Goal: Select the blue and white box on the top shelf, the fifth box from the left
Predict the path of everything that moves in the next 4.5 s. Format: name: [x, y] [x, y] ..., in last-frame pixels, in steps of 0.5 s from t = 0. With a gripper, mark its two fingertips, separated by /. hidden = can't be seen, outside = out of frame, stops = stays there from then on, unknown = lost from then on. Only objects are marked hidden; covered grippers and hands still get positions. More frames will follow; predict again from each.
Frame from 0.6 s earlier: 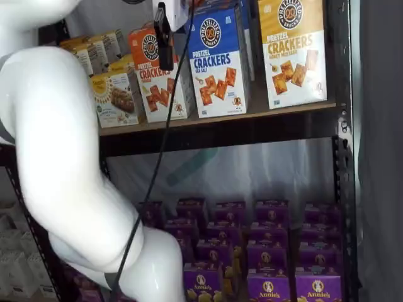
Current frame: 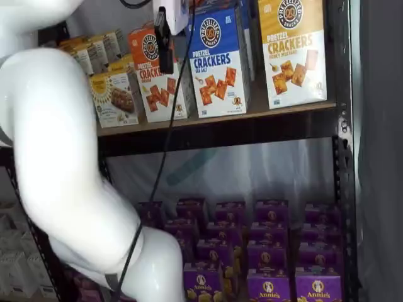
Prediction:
black two-finger gripper: [166, 74]/[171, 70] [165, 47]/[170, 46] [170, 31]/[175, 30] [184, 28]/[188, 27] [192, 31]/[196, 27] [196, 33]/[201, 21] [197, 36]/[203, 16] [197, 38]/[203, 15] [196, 39]/[203, 16] [193, 40]/[199, 16]

